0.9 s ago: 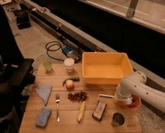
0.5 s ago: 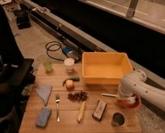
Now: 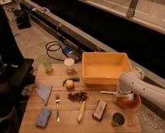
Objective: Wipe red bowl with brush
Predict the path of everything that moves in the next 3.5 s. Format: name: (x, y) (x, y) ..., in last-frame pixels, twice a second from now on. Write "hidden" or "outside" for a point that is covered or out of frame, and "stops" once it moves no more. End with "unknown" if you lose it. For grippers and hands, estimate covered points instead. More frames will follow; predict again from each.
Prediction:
white dish brush: (121, 95) (117, 95) (118, 95) stops

